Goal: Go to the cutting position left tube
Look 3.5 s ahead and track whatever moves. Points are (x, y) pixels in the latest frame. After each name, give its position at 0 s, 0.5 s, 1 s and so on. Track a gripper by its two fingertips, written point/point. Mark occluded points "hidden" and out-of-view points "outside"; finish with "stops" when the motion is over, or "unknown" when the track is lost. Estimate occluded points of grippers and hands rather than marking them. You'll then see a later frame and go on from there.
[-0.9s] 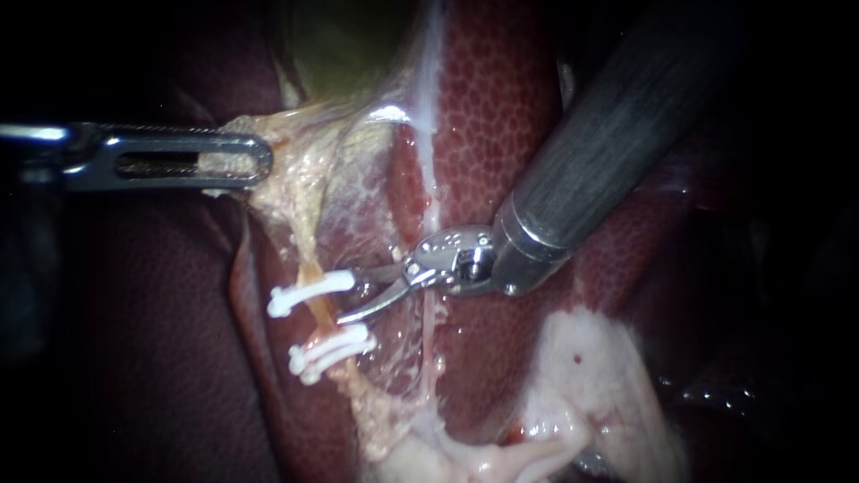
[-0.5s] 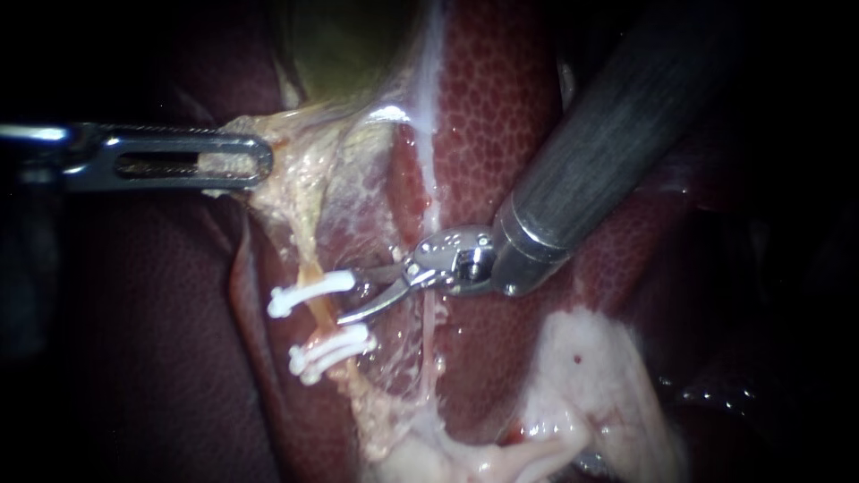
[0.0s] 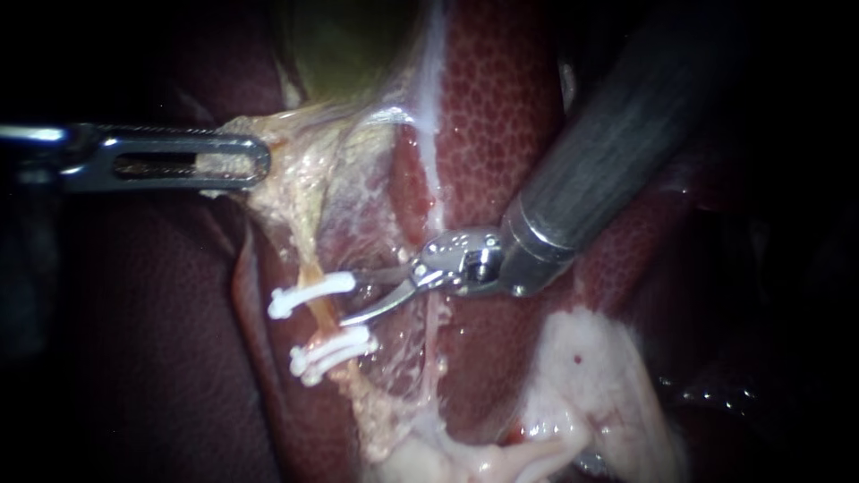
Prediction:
right gripper: (341, 323)/(340, 276) (361, 331)/(350, 280) (356, 341)/(346, 286) (333, 354)/(335, 298) (315, 364)/(323, 306) (297, 367)/(305, 308) (278, 366)/(284, 308) (259, 365)/(263, 308)

